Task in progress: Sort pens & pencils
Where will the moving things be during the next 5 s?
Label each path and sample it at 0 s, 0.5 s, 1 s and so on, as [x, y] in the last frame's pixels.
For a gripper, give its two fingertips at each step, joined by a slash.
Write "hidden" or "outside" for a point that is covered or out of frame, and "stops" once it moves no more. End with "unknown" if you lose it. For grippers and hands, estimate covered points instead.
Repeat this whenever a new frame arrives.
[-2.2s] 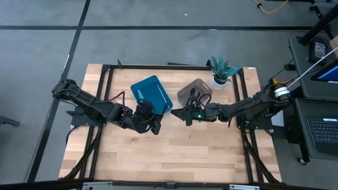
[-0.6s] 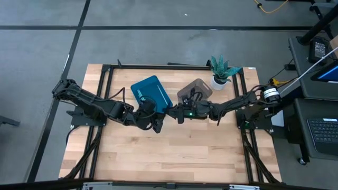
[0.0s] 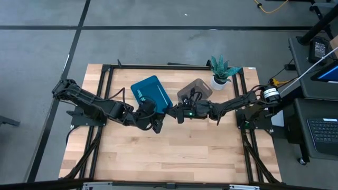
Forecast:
dark pen: [164, 114] [164, 115] [170, 108] [181, 96] [189, 94] stops
robot's left gripper: [164, 115]/[165, 115] [164, 116]/[164, 117] [161, 109]/[162, 110] [149, 103]/[150, 104] [141, 97]/[142, 99] [140, 94]/[142, 96] [140, 94]/[141, 96] [140, 94]/[141, 96] [139, 94]/[141, 95] [139, 94]/[141, 95] [140, 96]/[141, 98]
robot's right gripper: [162, 110]/[162, 110] [162, 110]/[162, 110] [167, 105]/[167, 105] [180, 90]/[181, 90] [192, 89]/[193, 89] [198, 88]/[199, 88] [196, 90]/[197, 90] [194, 92]/[195, 92] [195, 91]/[196, 92] [193, 91]/[196, 92] [176, 95]/[178, 94]

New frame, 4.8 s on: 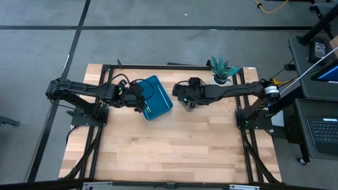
robot's left gripper: [139, 92]/[140, 94] [146, 107]/[147, 108] [154, 104]/[155, 106] [157, 83]/[159, 85] [157, 69]/[158, 70] [150, 63]/[151, 65] [133, 81]/[134, 82] [131, 89]/[132, 90] [132, 90]/[133, 91] [132, 88]/[132, 89] [131, 86]/[131, 87]
robot's right gripper: [182, 89]/[185, 89] [181, 115]/[182, 114] [211, 125]/[212, 124] [219, 95]/[220, 94] [241, 76]/[242, 75] [249, 72]/[250, 72] [247, 73]/[248, 73] [234, 78]/[235, 77] [230, 82]/[231, 81] stops

